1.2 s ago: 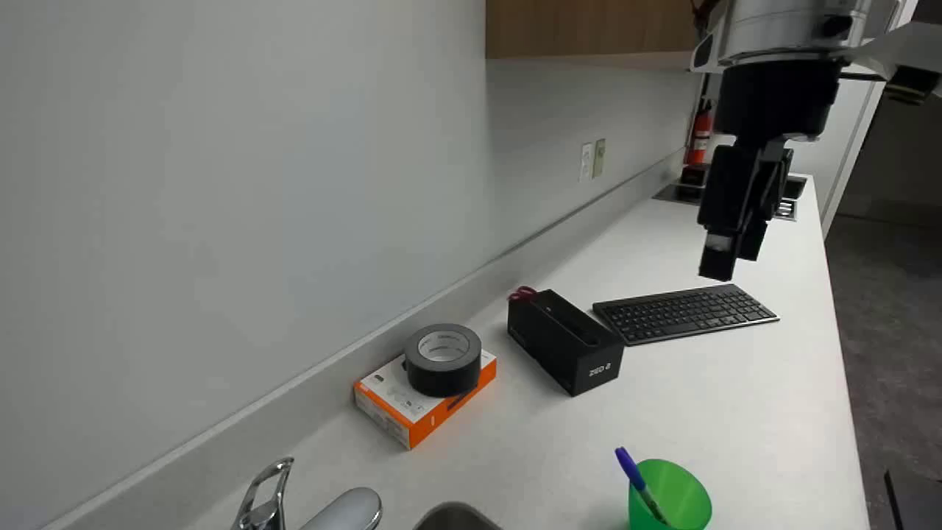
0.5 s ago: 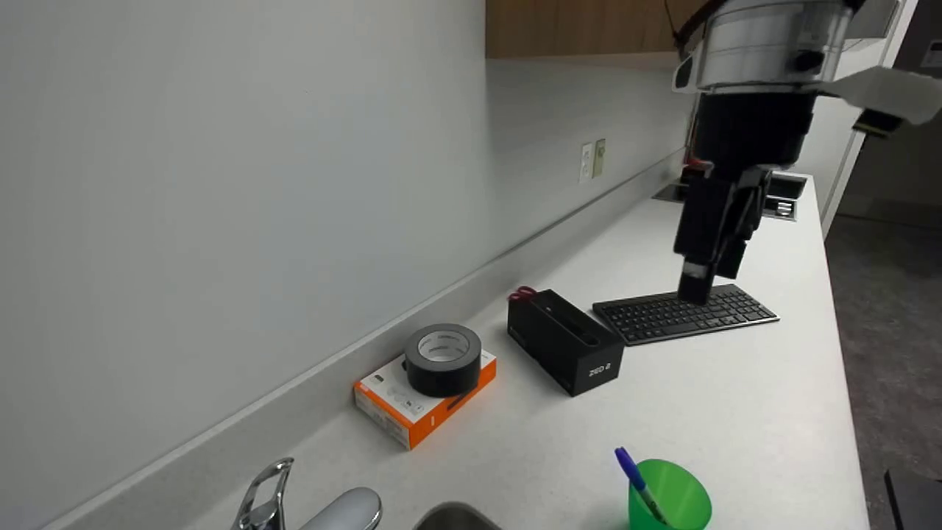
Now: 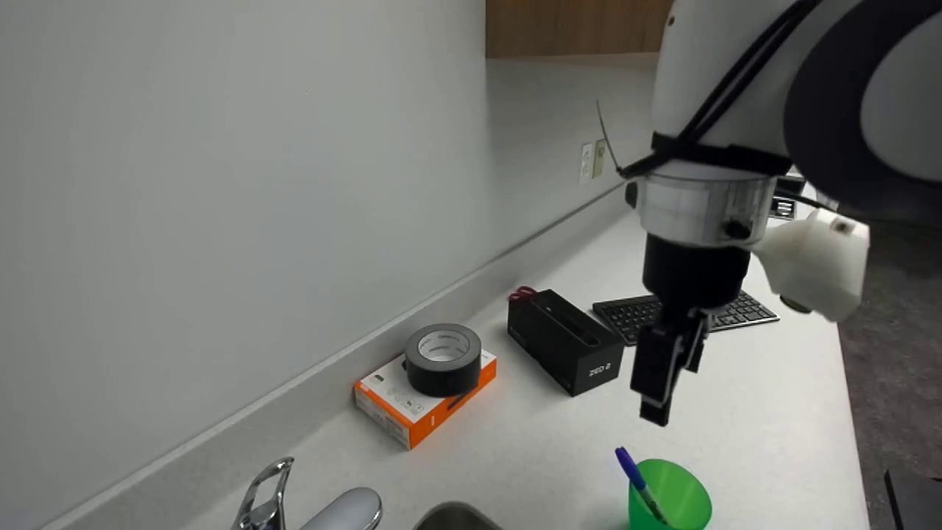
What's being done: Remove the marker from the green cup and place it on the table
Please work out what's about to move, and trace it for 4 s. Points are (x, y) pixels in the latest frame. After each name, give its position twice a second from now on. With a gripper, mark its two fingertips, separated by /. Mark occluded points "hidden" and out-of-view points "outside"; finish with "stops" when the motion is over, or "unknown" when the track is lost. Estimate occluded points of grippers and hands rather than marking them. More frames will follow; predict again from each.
blue-capped marker: (645, 490) (645, 490) (645, 490) (645, 490) (645, 492) (668, 473) (692, 454) (706, 442) (683, 456)
black robot gripper: (653, 423)/(686, 370) (653, 447)/(685, 392) (637, 464)/(673, 408) (614, 490)/(651, 435) (620, 483)/(631, 467) (642, 454)/(652, 441) (665, 426)/(673, 416) (676, 407)/(684, 400) (648, 424)/(656, 417)

